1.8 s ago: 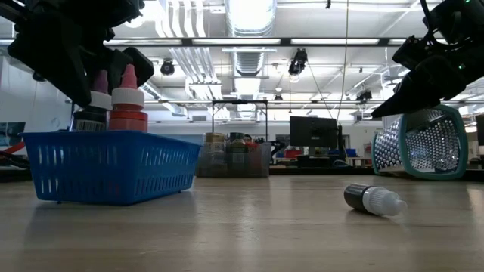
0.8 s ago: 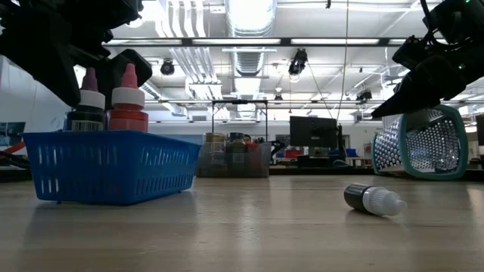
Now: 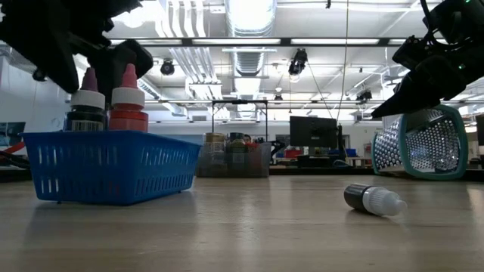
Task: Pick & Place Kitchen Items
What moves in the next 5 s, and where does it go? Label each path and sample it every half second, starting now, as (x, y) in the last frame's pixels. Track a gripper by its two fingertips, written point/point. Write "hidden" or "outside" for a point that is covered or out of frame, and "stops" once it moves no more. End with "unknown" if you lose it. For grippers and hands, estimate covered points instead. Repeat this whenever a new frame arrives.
robot's left gripper: (114, 104)/(74, 91) (123, 68)/(81, 51) (159, 32)/(126, 20) (217, 3)/outside (227, 12)/(222, 1) (227, 4)/outside (224, 18)/(228, 13) (213, 9)/(217, 4) (179, 32)/(181, 28) (151, 75)/(149, 72) (143, 94)/(142, 94)
robot's right gripper: (372, 116)/(372, 116) (372, 116)/(372, 116) (372, 116)/(372, 116) (372, 116)/(372, 116) (371, 116)/(371, 116) (372, 116)/(372, 116) (371, 116)/(371, 116) (371, 115)/(371, 115) (359, 95)/(359, 95) (359, 103)/(359, 103) (358, 116)/(358, 116)

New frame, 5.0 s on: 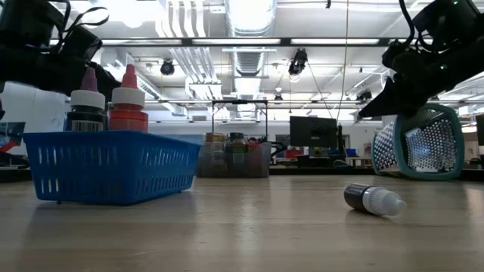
robot's right gripper: (358, 116)/(358, 116) (350, 102)/(350, 102) (345, 81)/(346, 82) (402, 49)/(405, 53) outside outside outside outside outside outside outside

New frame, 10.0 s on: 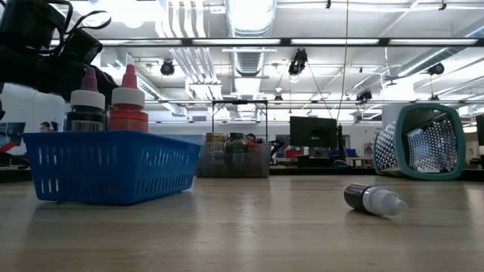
small black dropper bottle with white cap: hidden hidden hidden hidden hidden hidden hidden hidden hidden (353, 77) (311, 86)
robot's right gripper: outside outside outside outside outside outside outside outside outside (361, 79)/(364, 81) (316, 87)/(318, 89)

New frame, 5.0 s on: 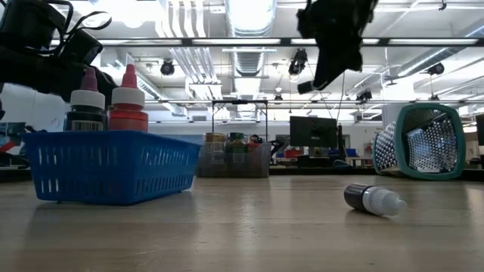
small black dropper bottle with white cap: (311, 86) (308, 116) (311, 125) (314, 131) (307, 130) (293, 126) (284, 121) (280, 123) (273, 131) (277, 134) (283, 138)
robot's right gripper: (316, 87)/(318, 89) (315, 116)/(315, 117) (318, 124)/(318, 124) (323, 132)/(322, 132) (325, 134)/(325, 134) (310, 140)/(308, 140) (287, 118)/(283, 116) (288, 123)/(284, 122) (277, 126)/(272, 125) (282, 128)/(277, 128) (286, 133)/(281, 133)

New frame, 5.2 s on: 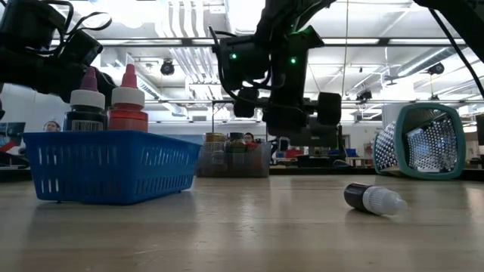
small black dropper bottle with white cap: (284, 141) (281, 147) (294, 158) (290, 167) stops
robot's right gripper: (287, 136)/(282, 136) (285, 142)/(279, 141) (296, 156)/(291, 155) (294, 168)/(285, 166) (294, 168)/(277, 163) (303, 154)/(283, 149) (303, 109)/(297, 101) (294, 59)/(293, 63) (325, 54)/(324, 54) (337, 47)/(337, 47) (348, 44)/(348, 44)

